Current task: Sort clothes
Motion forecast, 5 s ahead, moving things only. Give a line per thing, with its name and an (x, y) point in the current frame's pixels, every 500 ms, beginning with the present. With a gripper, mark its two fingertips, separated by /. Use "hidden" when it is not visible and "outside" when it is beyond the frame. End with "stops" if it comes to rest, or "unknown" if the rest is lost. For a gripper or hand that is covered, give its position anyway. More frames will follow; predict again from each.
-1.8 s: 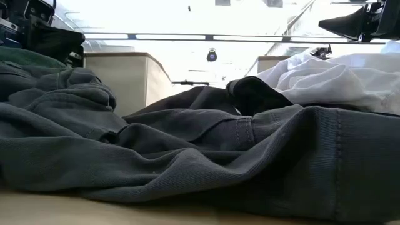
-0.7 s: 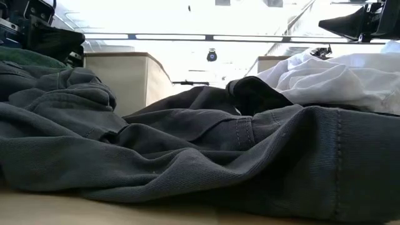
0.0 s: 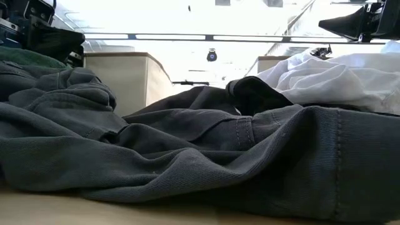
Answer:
large white garment: (338, 84) (338, 84) (338, 84) (338, 84) (338, 84) (338, 84) (337, 88) (332, 81) (299, 51) (284, 25) (311, 28)
robot's left gripper: (81, 28)/(81, 28) (81, 28)/(81, 28) (79, 26)/(79, 26) (90, 30)/(90, 30) outside outside outside outside outside stops
robot's right gripper: (318, 24)/(318, 24) (318, 24)/(318, 24) (318, 24)/(318, 24) outside outside (313, 5)/(302, 18) (330, 107)/(328, 113) (314, 140)/(314, 139) outside outside outside

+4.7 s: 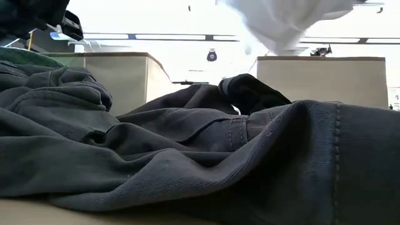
large white garment: (286, 16) (319, 32) hidden hidden hidden hidden hidden hidden hidden hidden hidden
small white garment: hidden hidden hidden hidden hidden hidden hidden hidden (217, 59) (295, 31) hidden
robot's right gripper: outside (284, 5)/(286, 5) (282, 116)/(283, 116) (293, 129)/(300, 129) (285, 62)/(296, 62) (193, 35)/(199, 40) (176, 127)/(186, 126) (184, 137)/(185, 137) (220, 24)/(220, 24) (289, 4)/(289, 4) (276, 108)/(276, 108)

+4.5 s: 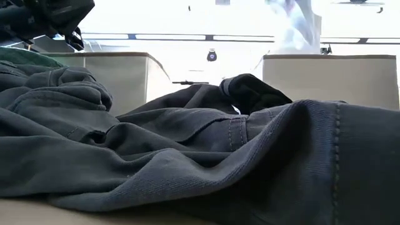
light blue collared shirt: hidden hidden hidden hidden hidden hidden hidden (227, 55) (279, 51) (269, 44) hidden
black garment: (254, 98) (254, 98) (254, 98) (254, 98) (254, 98) (254, 98) (251, 93) (256, 101) (269, 110) (278, 112) (278, 112)
robot's left gripper: outside outside outside (96, 0)/(96, 0) outside (98, 0)/(98, 0) (98, 0)/(98, 0) (98, 0)/(98, 0) (98, 1)/(98, 1) outside outside
robot's right gripper: (289, 4)/(289, 4) (276, 108)/(276, 108) (278, 105)/(284, 107) (260, 22)/(266, 24) (238, 29)/(238, 37) (242, 135)/(247, 136) (230, 134)/(230, 134) outside outside outside outside

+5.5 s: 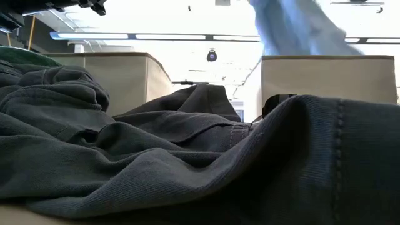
light blue collared shirt: (301, 34) (312, 45) (323, 57) (331, 66) hidden hidden hidden hidden hidden hidden hidden
robot's right gripper: outside outside outside (288, 99)/(288, 100) (297, 128)/(299, 128) (295, 77)/(304, 79) (288, 72)/(296, 72) (288, 120)/(289, 120) (297, 94)/(297, 94) (323, 88)/(329, 86) (325, 128)/(330, 125)

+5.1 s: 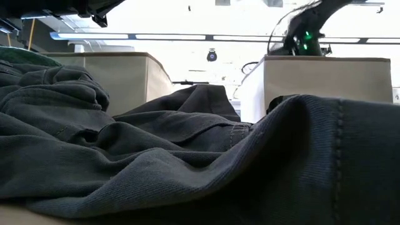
black garment: (278, 112) (278, 112) (278, 112) (274, 113) (269, 114) (259, 100) (244, 75) (229, 50) (228, 48) (230, 56) (228, 53)
robot's left gripper: outside outside outside outside outside outside outside outside (221, 10)/outside (228, 29)/(229, 19) (227, 31)/(227, 30)
robot's right gripper: (322, 118)/(328, 114) (294, 46)/(305, 45) outside/(273, 11) (288, 115)/(280, 113) (274, 154)/(274, 154) (248, 61)/(248, 61) outside outside (222, 2)/(222, 2) (217, 20)/(217, 20) (218, 22)/(219, 25)

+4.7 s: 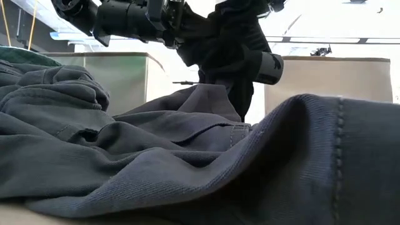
black garment: (230, 58) (226, 51) (223, 44) (205, 32) (172, 23) (145, 19) hidden hidden hidden hidden hidden
robot's left gripper: (228, 29)/(228, 24) (227, 33)/(227, 32) (223, 19)/(223, 18) outside outside outside (122, 58)/(123, 58) (113, 102)/(114, 102) (111, 117)/(115, 119) (115, 94)/(122, 95) (122, 35)/(127, 31)
robot's right gripper: (218, 22)/(218, 23) (222, 14)/(224, 19) outside outside/(269, 11) (273, 8)/(272, 18) stops

